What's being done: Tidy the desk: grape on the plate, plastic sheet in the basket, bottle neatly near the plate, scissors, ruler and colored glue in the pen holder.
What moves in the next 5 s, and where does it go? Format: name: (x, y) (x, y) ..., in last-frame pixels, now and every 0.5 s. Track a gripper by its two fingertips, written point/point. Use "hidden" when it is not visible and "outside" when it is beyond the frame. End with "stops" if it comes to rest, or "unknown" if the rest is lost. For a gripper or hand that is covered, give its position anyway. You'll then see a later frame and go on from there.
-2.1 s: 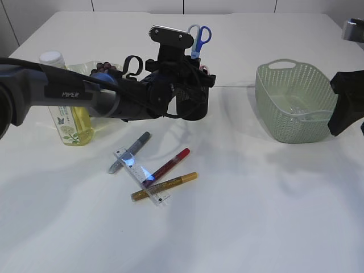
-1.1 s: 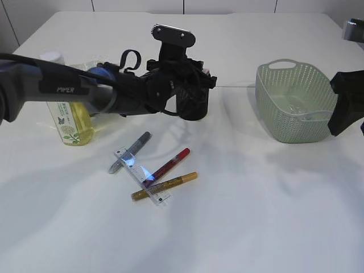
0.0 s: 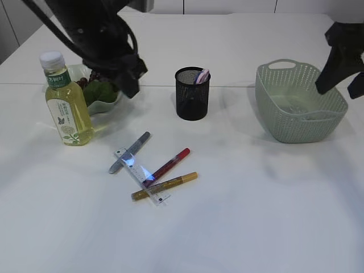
robot's left gripper: (121, 88)/(131, 95) (88, 69)/(101, 75) (4, 86)/(20, 88) outside outside stops
robot's right gripper: (316, 89)/(345, 94) (233, 103)/(259, 102) (194, 118)/(219, 116) (137, 132)/(161, 129) (128, 130)/(152, 126) (124, 148)/(146, 139) (124, 162)/(146, 153) (124, 164)/(145, 155) (123, 159)/(145, 150) (123, 166)/(145, 157) (124, 173)/(146, 164)

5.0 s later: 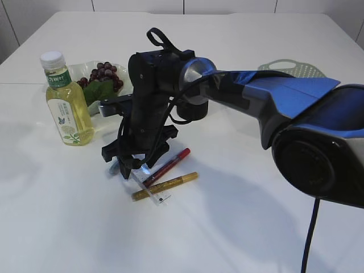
clear plastic ruler: (142, 176) (142, 176) (142, 177) (141, 177) (133, 160) (138, 150) (159, 138) (177, 112) (189, 54) (186, 26) (187, 33)
robot's right gripper: (124, 173)/(146, 164) (125, 173)/(147, 164) (126, 177)/(148, 167) (131, 176)/(145, 170) (122, 159)/(136, 153) (124, 141)/(138, 135) (149, 145)/(162, 137) (166, 119)/(179, 109) (179, 54)/(194, 45) (178, 14)/(193, 10) (182, 28)/(196, 24)

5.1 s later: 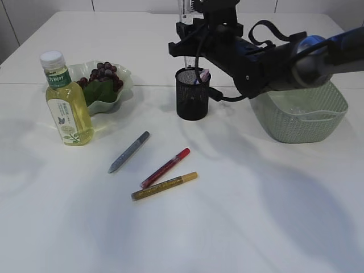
clear plastic ruler: (187, 35) (186, 41) (185, 47) (185, 55) (187, 65) (191, 80) (193, 90) stops
robot's left gripper: outside outside outside outside outside outside outside outside (14, 111)/(30, 114) (71, 92)/(85, 95) (107, 117)/(120, 121)
robot's right gripper: (182, 28)/(195, 25) (179, 30)/(192, 27) (180, 46)/(192, 42) (181, 45)/(193, 42) (179, 50)/(195, 46) (181, 23)/(200, 18) outside (254, 51)/(279, 45) (238, 51)/(265, 51) (246, 75)/(274, 78) (298, 150)/(327, 149)

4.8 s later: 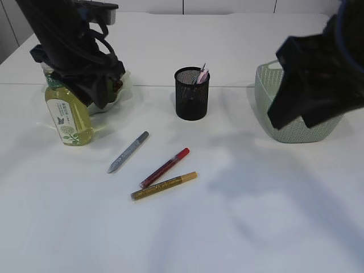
robot's left gripper: (93, 101)/(105, 104) (117, 133)/(130, 138) (123, 136)/(135, 140) (121, 135)/(132, 140) (123, 146)/(135, 150) (125, 149)/(136, 153) stops
robot's right gripper: (276, 123)/(305, 124) (304, 145)/(334, 145) stops

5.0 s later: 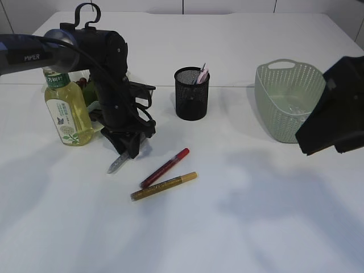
silver glitter glue pen: (129, 154) (129, 154) (129, 154) (132, 151) (130, 145) (127, 139) (125, 110) (137, 66) (156, 31) (168, 35) (179, 38)
robot's left gripper: (127, 150)/(136, 153) (128, 153)/(136, 156) (130, 153)/(133, 154) (134, 154)/(137, 155) (130, 137)/(133, 138) (129, 145)/(132, 146) (126, 125)/(129, 126) (131, 65)/(134, 66) (168, 34)/(171, 35) (186, 38)/(189, 38) (191, 45)/(194, 45)
robot's right gripper: (303, 145)/(334, 145) (303, 145)/(334, 145) (303, 145)/(334, 145) (303, 145)/(334, 145) (304, 145)/(335, 145) (305, 145)/(335, 144) (305, 145)/(335, 144) (305, 144)/(334, 142) (303, 133)/(332, 130) (301, 121)/(330, 118) (301, 116)/(330, 113)

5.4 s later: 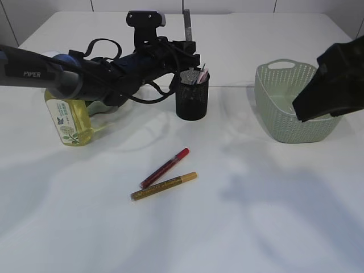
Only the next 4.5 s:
silver glitter glue pen: (188, 41) hidden hidden (184, 89) stops
robot's left gripper: (192, 46)/(197, 46) (190, 51)/(199, 52) (162, 24)/(172, 26) (126, 55)/(137, 58) (125, 128)/(135, 132) (144, 154)/(153, 159) (165, 148)/(173, 152) (164, 151)/(172, 156) (166, 158)/(174, 163) (167, 160)/(176, 166)
robot's right gripper: (299, 112)/(328, 109) (299, 111)/(327, 109) (304, 110)/(334, 108) (328, 132)/(361, 131) (333, 139)/outside stops

